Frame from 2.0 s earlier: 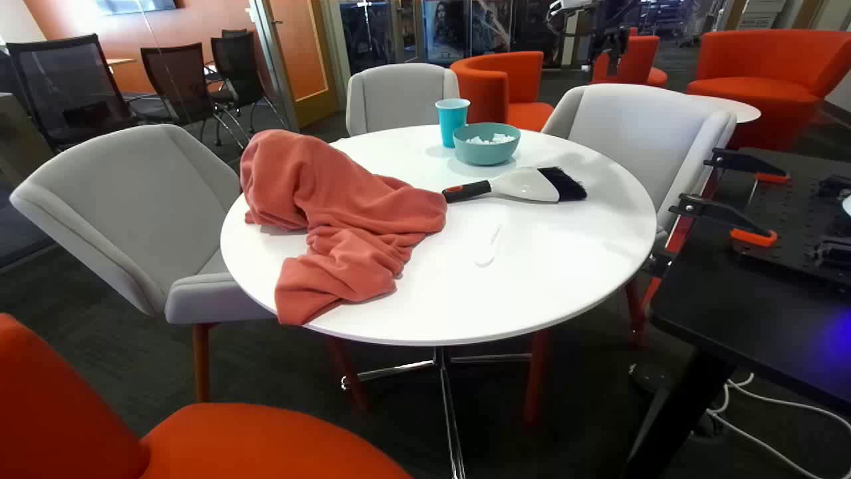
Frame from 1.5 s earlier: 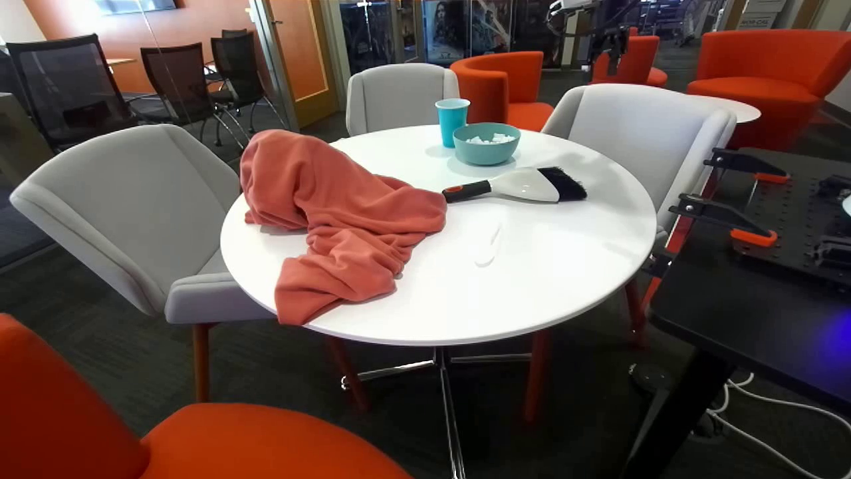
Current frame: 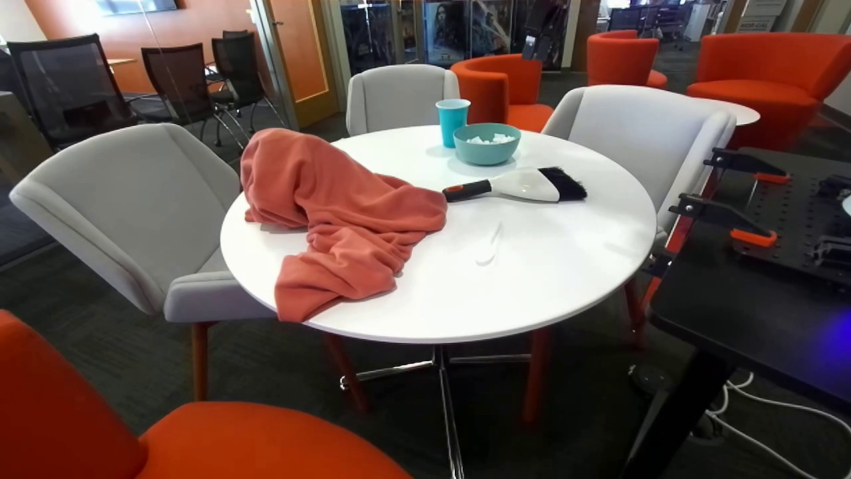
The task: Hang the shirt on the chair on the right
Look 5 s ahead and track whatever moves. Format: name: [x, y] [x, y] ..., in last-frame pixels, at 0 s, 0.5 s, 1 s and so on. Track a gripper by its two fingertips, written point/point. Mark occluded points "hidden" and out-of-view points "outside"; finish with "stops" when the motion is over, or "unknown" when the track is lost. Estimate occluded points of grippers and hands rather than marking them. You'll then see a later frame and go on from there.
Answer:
gripper: [528, 60]/[539, 59] [528, 65]/[539, 65] [479, 105]/[490, 109] [444, 144]/[456, 148] [424, 170]/[435, 172] [423, 174]/[435, 176] [413, 183]/[421, 184] [407, 188]/[414, 188] [396, 195]/[404, 196] [385, 205]/[388, 208] [382, 200]/[383, 201]

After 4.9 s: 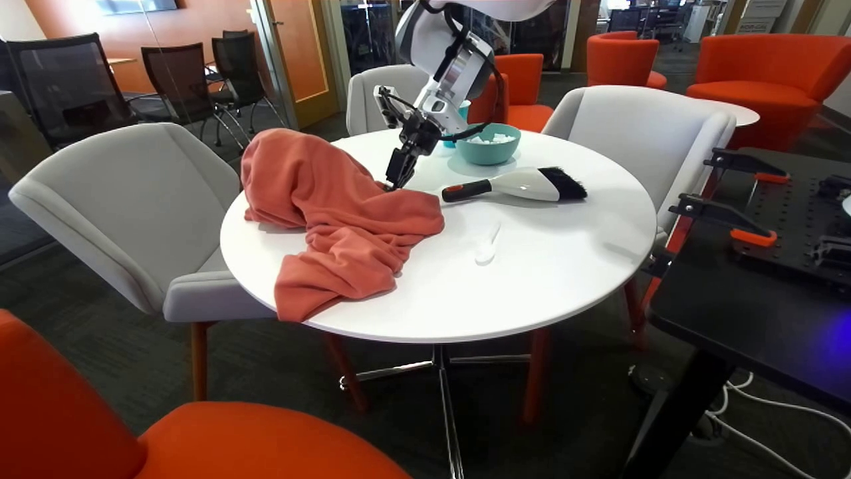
salmon red shirt: [334, 220] [340, 208] [350, 184] [351, 179] [353, 156] [374, 134] [431, 118] [463, 109] [474, 104] [501, 91] [534, 80]
gripper: [383, 203]/[384, 204] [371, 142]/[372, 142] [380, 63]/[381, 64] [381, 53]/[381, 53] outside outside outside outside outside outside outside

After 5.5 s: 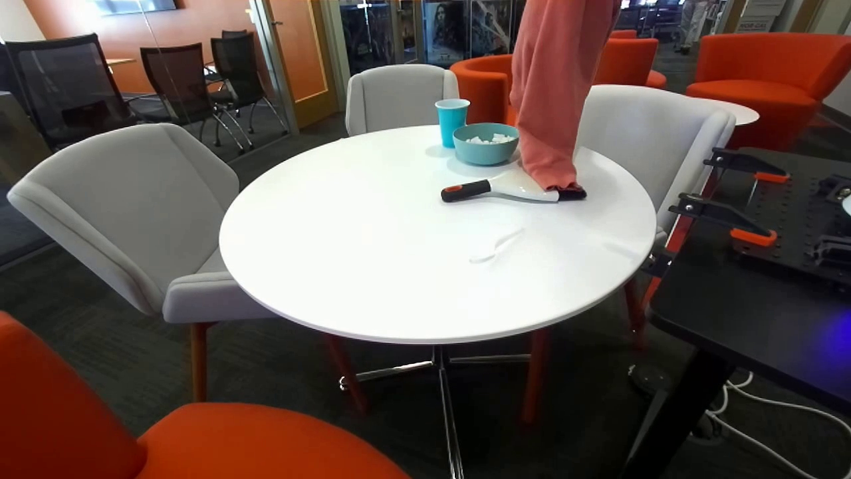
salmon red shirt: [564, 71] [568, 77] [572, 79] [578, 81] [589, 83] [603, 86] [618, 89] [639, 91] [650, 92] [657, 98] [654, 109]

